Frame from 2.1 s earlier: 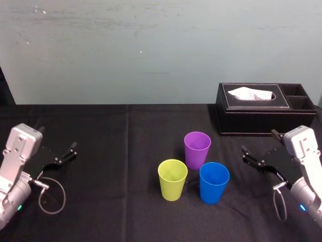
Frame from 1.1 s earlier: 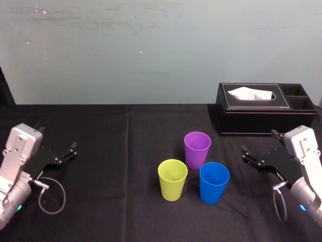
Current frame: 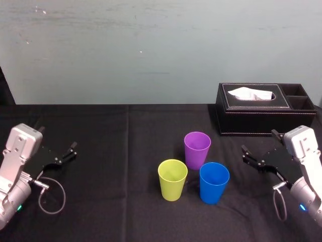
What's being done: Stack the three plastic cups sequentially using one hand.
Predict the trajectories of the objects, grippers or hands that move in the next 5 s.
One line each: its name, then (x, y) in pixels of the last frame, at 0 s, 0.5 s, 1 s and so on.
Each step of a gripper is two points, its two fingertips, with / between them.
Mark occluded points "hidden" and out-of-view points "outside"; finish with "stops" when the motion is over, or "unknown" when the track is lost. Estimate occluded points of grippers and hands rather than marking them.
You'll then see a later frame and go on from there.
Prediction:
robot's right gripper: (244, 145)/(271, 131) (244, 153)/(272, 139) (242, 188)/(271, 174) (221, 199)/(248, 184) (211, 194)/(238, 180) (208, 196)/(234, 183) (201, 194)/(227, 181) (197, 194)/(223, 180) (196, 192)/(222, 179) stops

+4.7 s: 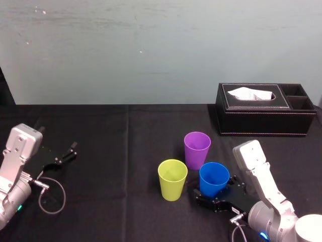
blue plastic cup: (214, 183) (213, 183) (213, 181) (214, 165) (212, 151) (209, 138) (207, 131) (205, 125) (203, 126) (202, 128) (200, 135)
robot's right gripper: (196, 191)/(221, 178) (198, 190)/(218, 179) (200, 188)/(218, 178) (200, 171)/(218, 161) (200, 153)/(219, 144) (194, 145)/(212, 136) (193, 136)/(211, 127) (191, 130)/(209, 122) (191, 130)/(209, 123) (190, 135)/(207, 127) (188, 136)/(205, 129)

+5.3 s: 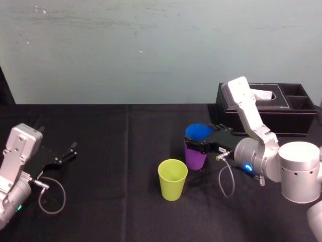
robot's right gripper: (186, 137)/(208, 128) (185, 138)/(210, 127) (189, 132)/(215, 120) (191, 170)/(216, 155) (189, 209)/(213, 191) (175, 205)/(199, 187) (168, 199)/(192, 183) (162, 194)/(186, 178) (159, 191)/(183, 176) (158, 190)/(181, 174) (157, 188)/(181, 173)

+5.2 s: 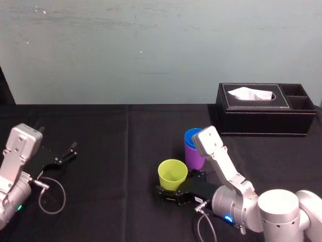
lime green plastic cup: (173, 179) (174, 174) (177, 162) (187, 129) (197, 116) (201, 118) (202, 120) (200, 125) (199, 127) (197, 143) (197, 143)
robot's right gripper: (158, 188)/(180, 173) (161, 186)/(177, 175) (164, 171)/(181, 159) (175, 131)/(193, 120) (185, 121)/(203, 112) (189, 125)/(207, 116) (190, 126)/(207, 118) (188, 131)/(205, 123) (187, 133)/(204, 125) (184, 135)/(208, 123) (187, 131)/(211, 120)

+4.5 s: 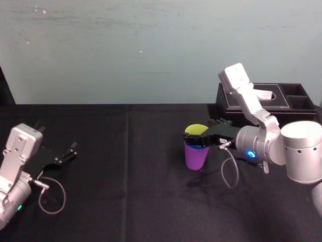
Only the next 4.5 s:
robot's right gripper: (184, 135)/(208, 123) (187, 131)/(211, 120) (206, 121)/(233, 111) (223, 141)/(253, 134) (218, 150)/(247, 142) stops

